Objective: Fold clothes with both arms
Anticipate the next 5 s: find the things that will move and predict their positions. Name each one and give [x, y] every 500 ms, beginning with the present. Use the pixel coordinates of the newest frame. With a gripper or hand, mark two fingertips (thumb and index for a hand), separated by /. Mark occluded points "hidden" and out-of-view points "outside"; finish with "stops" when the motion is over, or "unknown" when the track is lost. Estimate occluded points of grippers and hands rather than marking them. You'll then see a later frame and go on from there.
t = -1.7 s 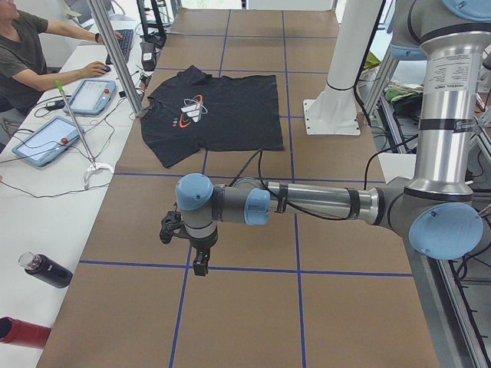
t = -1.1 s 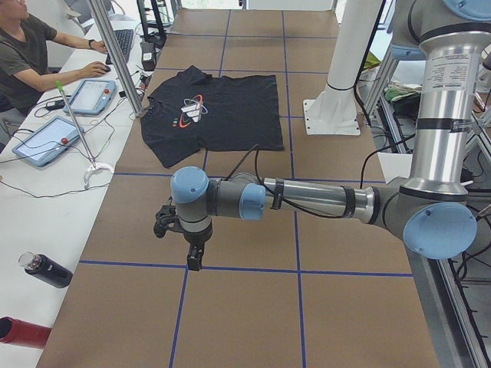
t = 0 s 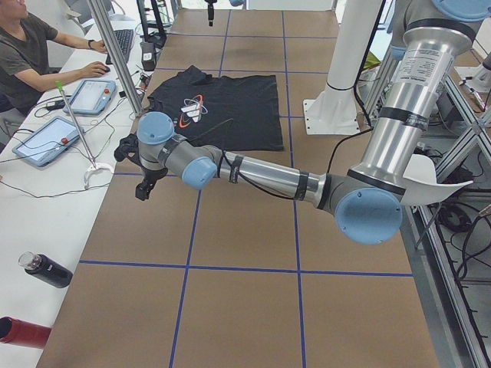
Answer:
robot's left gripper: [147, 196]/[162, 175] [143, 176]/[155, 156] [143, 168]/[153, 147] [142, 166]/[153, 146] [142, 165]/[153, 145] [142, 163]/[152, 143] [142, 162]/[152, 142] stops
robot's right gripper: [214, 25]/[213, 19] [203, 38]/[201, 33] [195, 51]/[192, 44] [195, 59]/[192, 51] [196, 63]/[194, 57] [197, 67]/[195, 60] [197, 67]/[195, 62] [196, 67]/[194, 63] stops

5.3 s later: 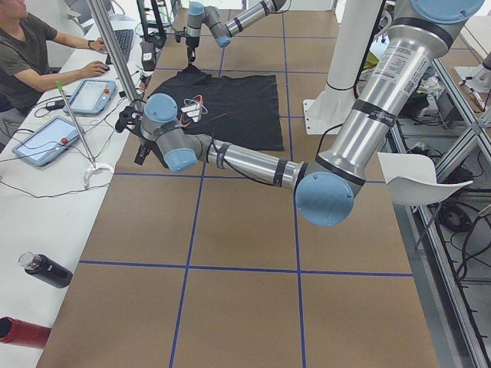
robot's left gripper: [142, 159]/[152, 139] [142, 160]/[152, 140] [143, 161]/[153, 141] [143, 163]/[153, 143] [143, 161]/[153, 141] [146, 155]/[154, 135] [149, 153]/[155, 136] [162, 163]/[166, 149] [165, 166]/[168, 156] [166, 167]/[168, 160] [166, 167]/[168, 160]
robot's right gripper: [193, 66]/[193, 66] [189, 64]/[189, 64] [183, 77]/[183, 77] [184, 92]/[184, 92] [184, 94]/[184, 89] [185, 81]/[186, 74] [197, 70]/[199, 66] [201, 68]/[203, 64] stops

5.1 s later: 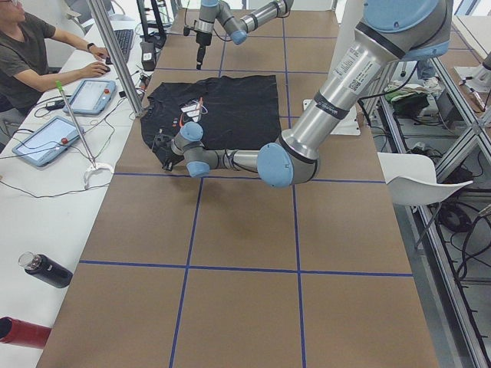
robot's left gripper: [166, 167]/[168, 160] [167, 166]/[168, 160] [167, 165]/[168, 161] [167, 162]/[167, 162] [167, 142]/[167, 142] [167, 118]/[167, 118] [168, 107]/[168, 107] [171, 106]/[171, 106] [171, 107]/[172, 96] [179, 113]/[180, 96] [201, 123]/[202, 104]
robot's right gripper: [201, 68]/[202, 64] [201, 68]/[202, 64] [200, 68]/[202, 64] [200, 68]/[202, 64] [200, 68]/[202, 64] [200, 67]/[202, 63] [199, 65]/[201, 61] [199, 65]/[201, 61] [199, 64]/[201, 60] [213, 58]/[214, 55] [231, 53]/[233, 50]

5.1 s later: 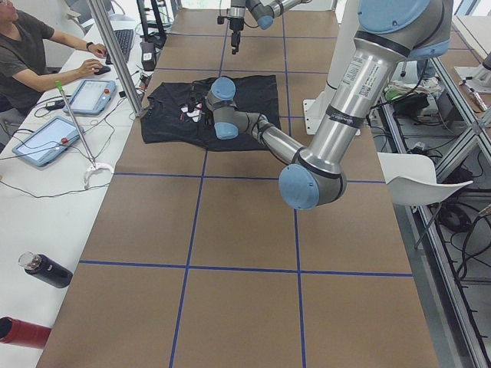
hand on the left: [96, 63]/[103, 65] [94, 62]/[101, 64] [93, 62]/[99, 63] [92, 61]/[98, 62] [91, 61]/[97, 61] [91, 60]/[97, 60] [91, 60]/[98, 60] [91, 60]/[98, 59] stops
robot's left gripper: [206, 125]/[207, 106] [215, 126]/[216, 107] [216, 127]/[217, 107] [216, 127]/[217, 107] [216, 127]/[217, 108] [216, 127]/[217, 108] [216, 128]/[217, 109] [216, 128]/[217, 109] [219, 127]/[220, 107] [240, 128]/[240, 110] [265, 134]/[263, 117]
robot's right gripper: [237, 54]/[239, 52] [259, 70]/[260, 65] [270, 75]/[270, 70] [275, 77]/[275, 72] [277, 79]/[276, 73] [277, 79]/[277, 74] [277, 79]/[277, 75] [277, 78]/[277, 77] [276, 76]/[276, 76] [274, 73]/[274, 73] [271, 70]/[271, 70]

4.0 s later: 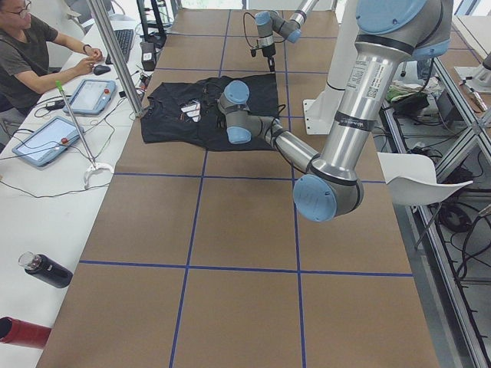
robot's left gripper: [219, 127]/[220, 107] [240, 128]/[240, 110] [265, 134]/[263, 117] [276, 145]/[273, 127] [280, 147]/[277, 130] [282, 149]/[279, 132] [285, 150]/[281, 133] [285, 150]/[282, 135] [285, 148]/[282, 137] [284, 147]/[282, 139] [283, 146]/[282, 142]
robot's right gripper: [276, 76]/[276, 76] [274, 73]/[274, 73] [271, 70]/[271, 70] [271, 69]/[271, 69] [271, 69]/[271, 69] [271, 68]/[271, 68] [271, 67]/[271, 67] stops

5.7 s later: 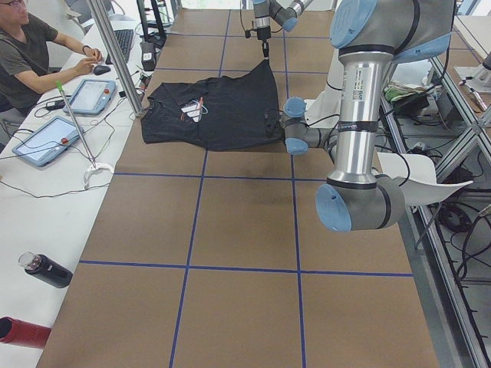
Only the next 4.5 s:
black printed T-shirt: [215, 111] [227, 110] [239, 108] [248, 107] [240, 108] [232, 108] [225, 108] [222, 107] [219, 106] [218, 106]
robot's left gripper: [284, 138]/[284, 137] [293, 127]/[293, 127] [310, 118]/[310, 118] [322, 111]/[322, 111] [299, 113]/[299, 112] [259, 107]/[259, 107] [228, 115]/[228, 114] [210, 123]/[210, 123] [205, 138]/[205, 137] [202, 142]/[202, 141]
robot's right gripper: [270, 63]/[270, 63] [278, 56]/[278, 56] [295, 48]/[295, 48] [301, 47]/[301, 47] [274, 47]/[274, 47] [248, 45]/[248, 45] [227, 51]/[227, 51] [210, 58]/[210, 58] [203, 60]/[203, 60] [201, 60]/[201, 60]

